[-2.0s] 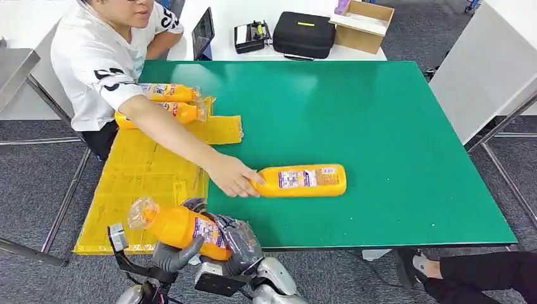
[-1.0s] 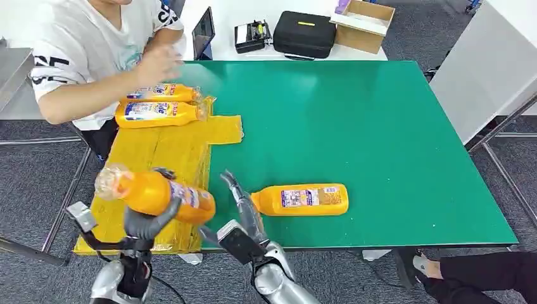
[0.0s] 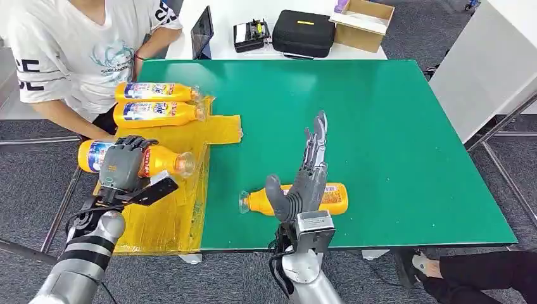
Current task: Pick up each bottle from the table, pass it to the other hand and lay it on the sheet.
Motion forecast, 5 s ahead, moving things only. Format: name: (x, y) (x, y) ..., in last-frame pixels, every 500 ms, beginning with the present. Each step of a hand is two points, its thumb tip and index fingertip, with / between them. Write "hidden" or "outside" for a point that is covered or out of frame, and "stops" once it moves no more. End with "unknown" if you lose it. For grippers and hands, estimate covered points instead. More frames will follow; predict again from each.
orange detergent bottle: (134, 159) (143, 176) (143, 185) (147, 190) (148, 190) (150, 172) (153, 155) (156, 138) (156, 132) stops
orange detergent bottle: (297, 200) (297, 200) (297, 200) (297, 200) (297, 200) (297, 200) (297, 200) (297, 200) (297, 201) (305, 202) (313, 203)
left robot hand: (148, 173)/(154, 141) (151, 193)/(164, 163) (152, 203)/(164, 170) (163, 220)/(171, 170) (165, 208)/(166, 165) (155, 203)/(138, 165) (146, 198)/(110, 164) (136, 193)/(82, 163) (147, 194)/(97, 162) (152, 193)/(104, 162) (154, 194)/(107, 163)
right robot hand: (272, 177)/(322, 113) (243, 176)/(303, 115) (232, 185)/(284, 122) (219, 191)/(264, 129) (215, 194)/(258, 132) (235, 194)/(264, 141) (255, 195)/(271, 150) (275, 195)/(278, 159) (278, 205)/(276, 169) (286, 209)/(282, 174) (293, 213)/(290, 177)
human hand on the left: outside outside outside outside outside outside outside (134, 119)/(137, 132) (104, 88)/(107, 96) outside outside

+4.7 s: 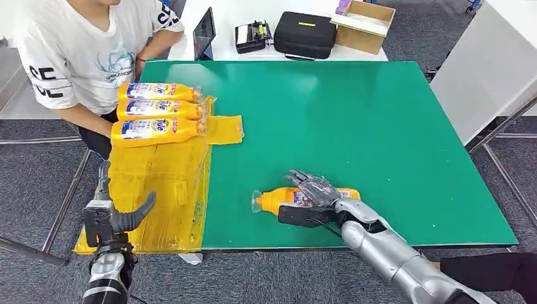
orange detergent bottle: (309, 202) (315, 204) (322, 206) (322, 207) (322, 207) (322, 207) (323, 205) (323, 200) (327, 187) (335, 163) (343, 139)
left robot hand: (154, 193)/(107, 162) (154, 195)/(108, 164) (154, 197)/(109, 165) (158, 200)/(113, 168) (156, 203)/(112, 172) (156, 204)/(113, 173) (158, 205)/(116, 174) (159, 205)/(117, 175) (164, 205)/(124, 174) (173, 204)/(137, 172) (183, 203)/(151, 169)
right robot hand: (289, 211)/(286, 175) (296, 214)/(292, 177) (302, 217)/(298, 179) (300, 215)/(290, 172) (312, 221)/(307, 181) (321, 222)/(314, 184) (329, 219)/(324, 185) (332, 213)/(330, 184) (333, 204)/(339, 176) (331, 189)/(354, 158) (329, 174)/(369, 140)

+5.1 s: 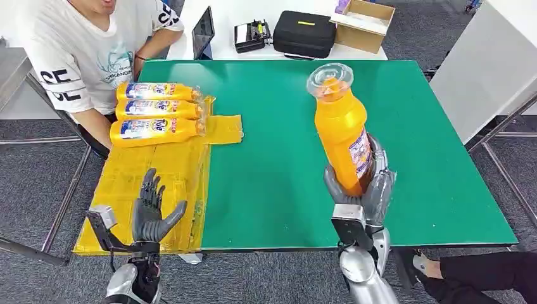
orange detergent bottle: (345, 134) (318, 158) (243, 196) (213, 212) (198, 221) (190, 225) (187, 226) (174, 203) (155, 166) (145, 166) (138, 176)
left robot hand: (185, 202)/(154, 169) (195, 218)/(182, 169) (210, 236)/(201, 183) (213, 240)/(204, 191) (211, 238)/(206, 187) (208, 237)/(201, 187) (203, 232)/(196, 202) (195, 201)/(181, 178) (170, 179)/(152, 143) (158, 182)/(153, 146) (151, 191)/(161, 160)
right robot hand: (328, 170)/(372, 137) (309, 192)/(345, 160) (249, 228)/(268, 191) (226, 244)/(238, 203) (214, 253)/(222, 209) (207, 256)/(213, 213) (205, 258)/(207, 213) (203, 226)/(227, 169) (251, 198)/(274, 132) (267, 196)/(290, 120) (274, 202)/(297, 114)

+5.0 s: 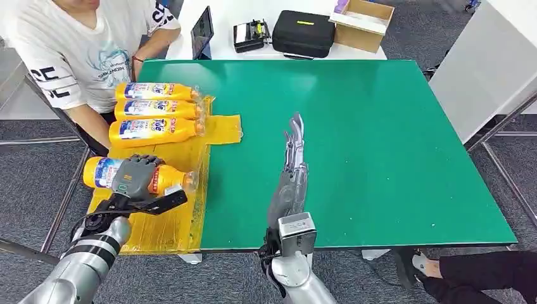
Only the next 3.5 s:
orange detergent bottle: (138, 176) (142, 185) (146, 188) stops
left robot hand: (151, 191)/(161, 160) (154, 200)/(164, 168) (170, 206)/(170, 163) (167, 199)/(168, 161) (109, 160)/(87, 136) (117, 172)/(82, 151) (146, 199)/(100, 178) (174, 227)/(117, 204)
right robot hand: (274, 202)/(297, 114) (268, 208)/(279, 121) (262, 214)/(270, 129) (259, 202)/(261, 134) (243, 200)/(261, 136) (252, 205)/(283, 150) (268, 212)/(311, 167) (284, 219)/(338, 185)
human hand on the left: outside outside outside (128, 55)/(134, 60) (175, 45)/(185, 50) (187, 41)/(199, 47) stops

